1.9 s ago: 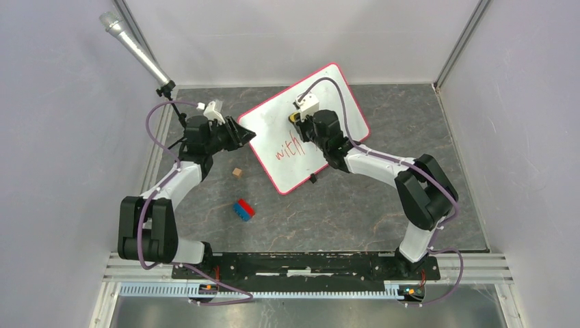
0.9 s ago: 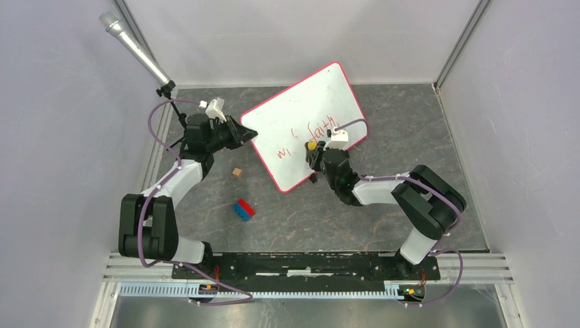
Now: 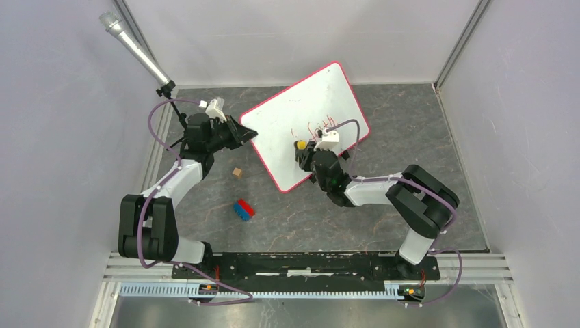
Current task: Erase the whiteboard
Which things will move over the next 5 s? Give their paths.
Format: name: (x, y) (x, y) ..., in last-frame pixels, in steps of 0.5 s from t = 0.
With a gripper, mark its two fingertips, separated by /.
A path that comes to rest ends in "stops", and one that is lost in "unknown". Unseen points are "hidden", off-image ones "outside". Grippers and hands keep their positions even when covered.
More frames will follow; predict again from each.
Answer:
yellow bone-shaped eraser: (301, 150) (268, 160) (293, 134) (303, 141) (318, 135) (307, 144) (326, 145) (317, 133) (306, 123) (295, 121) (305, 119)
robot's right gripper: (300, 150)/(304, 150) (266, 159)/(271, 157) (301, 133)/(306, 133) (293, 146)/(298, 145) (315, 137)/(319, 137) (307, 143)/(311, 144) (324, 145)/(327, 147) (301, 138)/(306, 138) (315, 124)/(319, 124) (326, 128)/(330, 129) (314, 114)/(318, 114)

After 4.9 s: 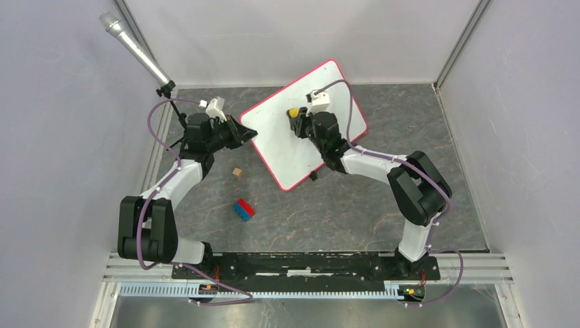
yellow bone-shaped eraser: (295, 118) (335, 121) (296, 138) (333, 138) (316, 143) (303, 154) (284, 162) (297, 163) (312, 159) (316, 157) (298, 160)
robot's right gripper: (295, 118)/(299, 117) (342, 122)/(346, 123) (283, 145)/(287, 144) (339, 137)/(343, 138) (301, 147)/(305, 147) (319, 151)/(324, 152) (289, 157)/(294, 156) (304, 162)/(307, 162) (311, 157)/(315, 158) (318, 156)/(322, 156) (297, 157)/(301, 156)

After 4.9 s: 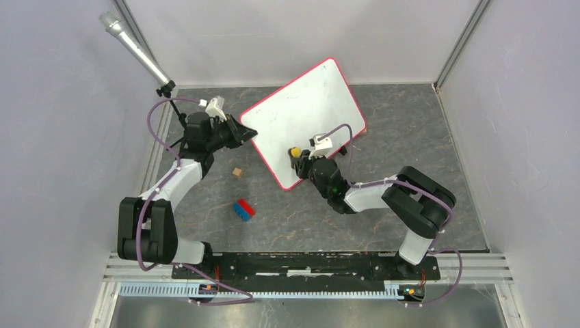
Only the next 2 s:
yellow bone-shaped eraser: (295, 158) (317, 178) (329, 204) (329, 218) (330, 218)
robot's left gripper: (253, 133)/(255, 132) (243, 138)/(258, 133) (240, 137)/(255, 129) (254, 162)/(265, 159) (261, 141)/(273, 156)
robot's right gripper: (295, 157)/(299, 156) (316, 163)/(321, 161) (326, 214)/(332, 209) (323, 223)/(342, 207) (356, 161)/(386, 147)

